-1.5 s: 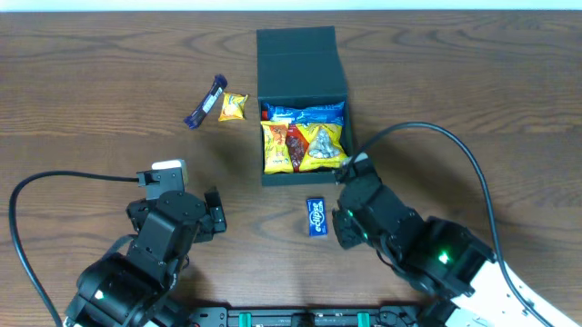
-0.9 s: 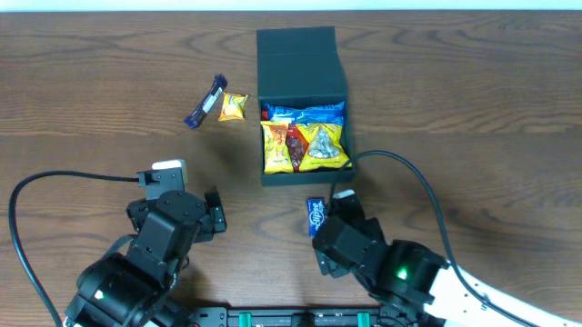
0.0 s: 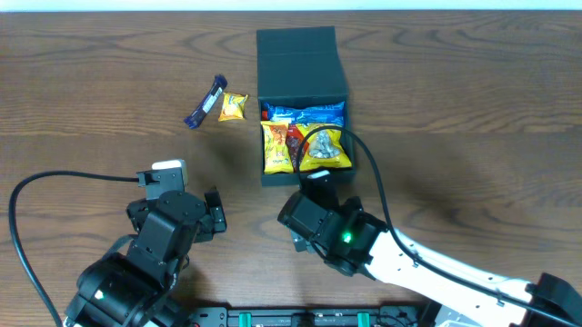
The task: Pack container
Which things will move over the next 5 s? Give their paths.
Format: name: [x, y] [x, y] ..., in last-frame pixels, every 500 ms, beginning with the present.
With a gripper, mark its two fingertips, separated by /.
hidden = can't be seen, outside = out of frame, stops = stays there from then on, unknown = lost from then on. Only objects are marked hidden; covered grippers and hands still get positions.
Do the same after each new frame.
robot's right gripper: [300, 223]/[344, 209] [310, 212]/[353, 199] [314, 232]/[358, 217] [310, 244]/[354, 225] [306, 240]/[349, 222] [299, 239]/[340, 220] [306, 230]/[348, 223] [309, 225]/[351, 226] [300, 220]/[338, 218] [301, 221]/[335, 218] [301, 221]/[334, 217]

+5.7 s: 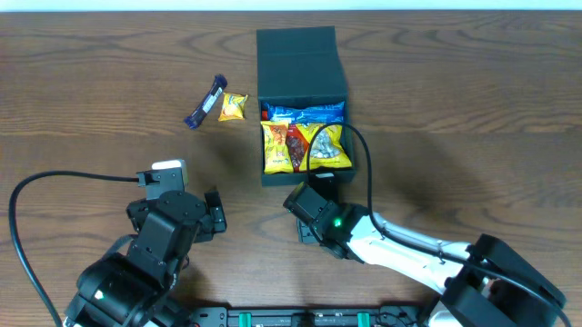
robot's right gripper: [305, 221]/[332, 218] [308, 220]/[329, 217] [310, 219]/[327, 217] [311, 219]/[326, 217] [312, 218]/[326, 217] [314, 219]/[327, 218] [314, 217]/[327, 215] [311, 211]/[325, 209] [311, 207]/[325, 206] [315, 184]/[329, 183] [329, 154]/[343, 155]

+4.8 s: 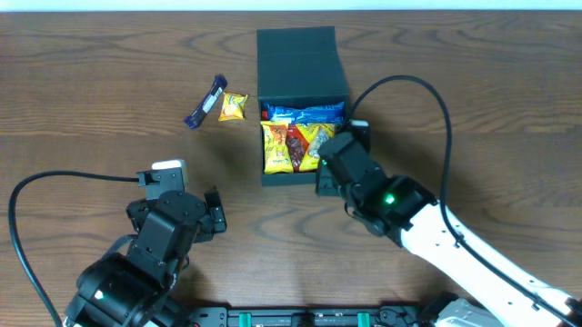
robot's right gripper: [323, 162]/[338, 164] [327, 144]/[341, 146] [334, 139]/[349, 140] [333, 148]/[347, 149] [334, 148]/[347, 149] [334, 148]/[348, 148] [332, 149]/[354, 149] [329, 138]/[352, 138] [338, 143]/[338, 143] [349, 142]/[349, 142] [346, 150]/[346, 150]

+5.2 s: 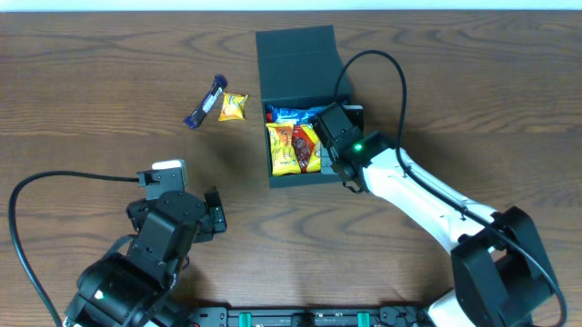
robot's right gripper: [344, 155]/[344, 155] [339, 156]/[339, 156] [347, 137]/[347, 137] [348, 134]/[348, 134] [345, 142]/[345, 142] [331, 125]/[331, 125] [300, 120]/[318, 120] [308, 131]/[353, 111] [368, 168]/[412, 145] [387, 200]/[438, 191] [396, 209]/[445, 208]

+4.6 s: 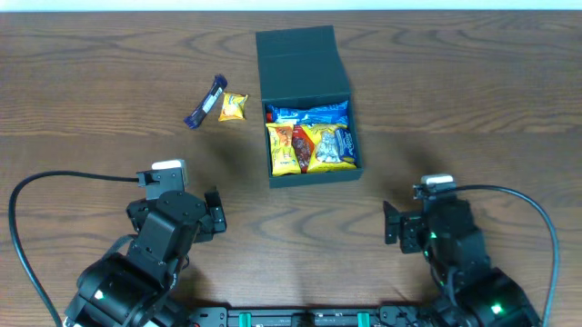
robot's left gripper: [162, 196]/[213, 189] [162, 196]/[213, 189] [153, 199]/[206, 195] [163, 169]/[217, 167] [161, 113]/[214, 121] [153, 94]/[197, 114] [160, 70]/[197, 88] [167, 76]/[201, 94] [178, 85]/[211, 100] [186, 94]/[217, 109] [188, 98]/[217, 111]
robot's right gripper: [388, 204]/[437, 199] [396, 209]/[445, 208] stops

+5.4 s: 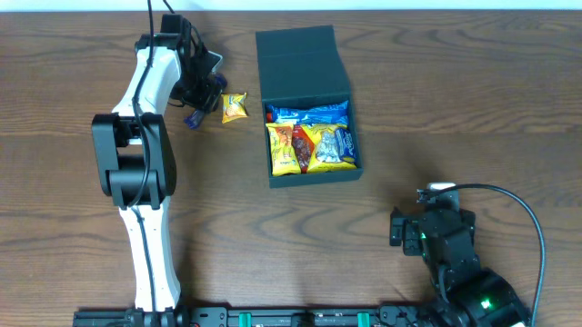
robot's left gripper: [192, 99]/[213, 108] [198, 102]/[206, 105] [199, 102]/[207, 105] [207, 102]/[214, 105] [202, 81]/[209, 85] [190, 81]/[222, 98] [191, 94]/[222, 112] [195, 97]/[219, 110] [200, 97]/[214, 105] [206, 100]/[208, 101] [206, 105]/[207, 106]

